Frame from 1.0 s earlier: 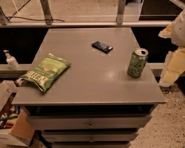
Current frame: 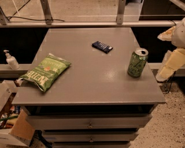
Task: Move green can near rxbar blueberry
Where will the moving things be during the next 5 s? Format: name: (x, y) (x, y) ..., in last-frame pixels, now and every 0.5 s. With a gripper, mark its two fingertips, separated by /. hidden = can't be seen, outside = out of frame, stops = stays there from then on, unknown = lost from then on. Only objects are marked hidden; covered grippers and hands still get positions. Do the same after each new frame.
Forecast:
green can: (138, 63) (138, 63) (138, 63) (138, 63) (138, 63) (137, 63) (137, 64) (137, 54) (136, 51) (128, 43) (121, 38)
robot gripper: (158, 79)/(158, 37) (155, 75)/(156, 39) (151, 71)/(154, 42) (148, 72)/(150, 44) (145, 73)/(145, 46) (141, 71)/(141, 48) (134, 66)/(139, 53) (134, 57)/(139, 44) (133, 54)/(138, 41) (124, 46)/(130, 33) (117, 40)/(123, 29)

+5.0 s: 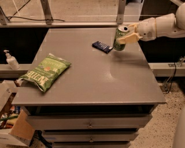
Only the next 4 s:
robot gripper: (117, 40)/(123, 29) (115, 40)/(120, 29) (115, 41)/(120, 30) (115, 41)/(120, 31) (115, 42)/(121, 30) (115, 43)/(121, 30) (116, 48)/(120, 29) (117, 50)/(120, 28) (123, 50)/(127, 26)

